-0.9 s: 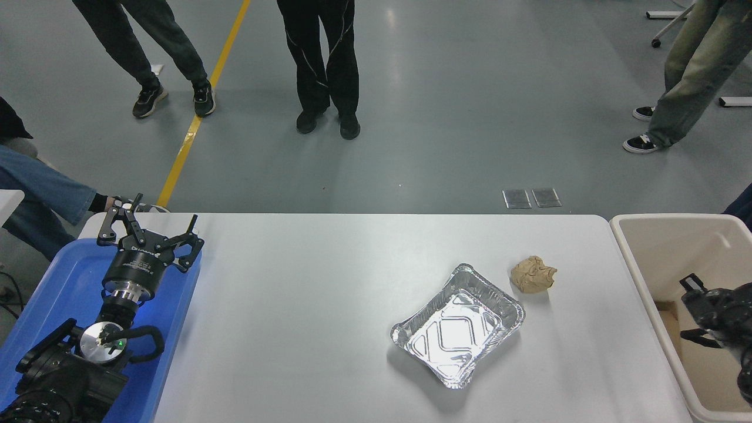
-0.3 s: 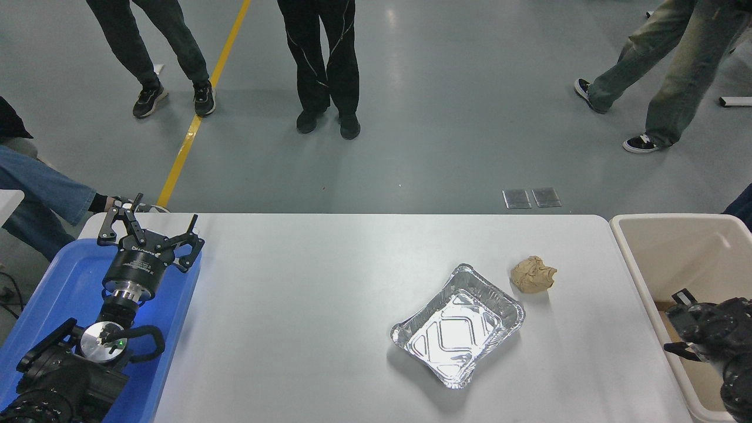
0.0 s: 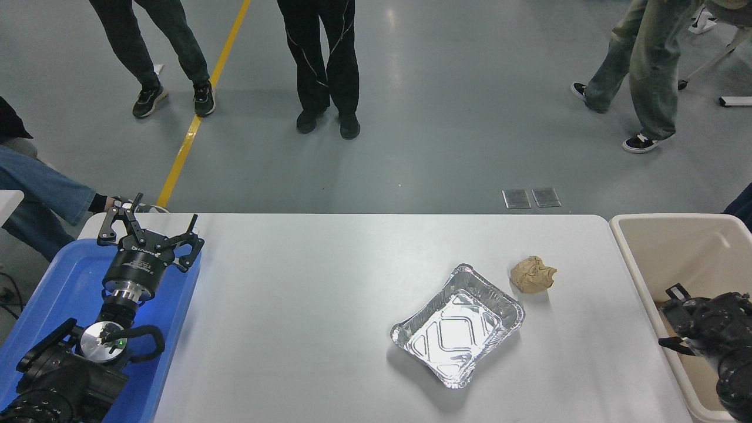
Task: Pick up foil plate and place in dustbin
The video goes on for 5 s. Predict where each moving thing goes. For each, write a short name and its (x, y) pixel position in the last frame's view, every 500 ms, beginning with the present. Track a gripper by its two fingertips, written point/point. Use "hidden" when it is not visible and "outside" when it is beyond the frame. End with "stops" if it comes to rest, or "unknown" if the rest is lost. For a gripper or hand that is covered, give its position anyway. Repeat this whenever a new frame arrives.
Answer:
robot's right gripper: (700, 316)/(700, 316) (666, 290)/(677, 304) (609, 246)/(654, 274) (519, 242)/(575, 250) (515, 257)/(586, 252) (544, 264)/(620, 255) (534, 257)/(602, 266) (522, 293)/(573, 327) (490, 345)/(525, 388) (479, 338)/(504, 375) (490, 356)/(490, 356)

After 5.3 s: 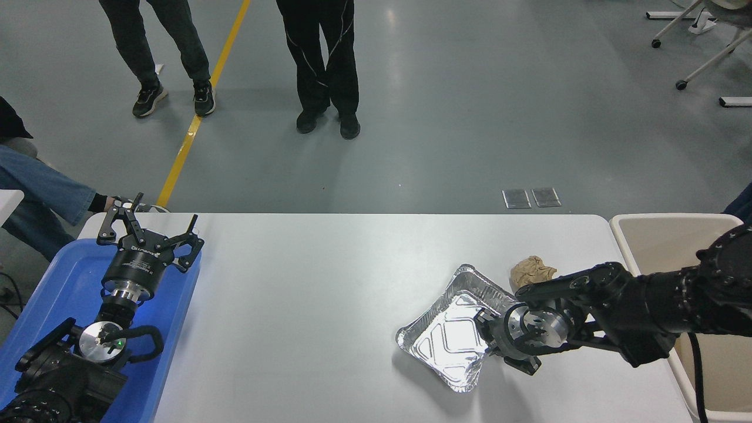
aluminium foil tray: (461, 328) (468, 321) (476, 264) (491, 205) (518, 187) (592, 188) (664, 223) (701, 261) (693, 324) (680, 363) (680, 363)
robot's right gripper: (491, 351)/(491, 351) (504, 334)/(504, 334) (516, 271)/(516, 271) (532, 192)/(532, 192) (562, 193)/(562, 193) (628, 195)/(628, 195) (705, 247)/(705, 247) (748, 298)/(748, 298) (716, 292)/(740, 339) (657, 251)/(686, 293) (549, 223)/(595, 252)

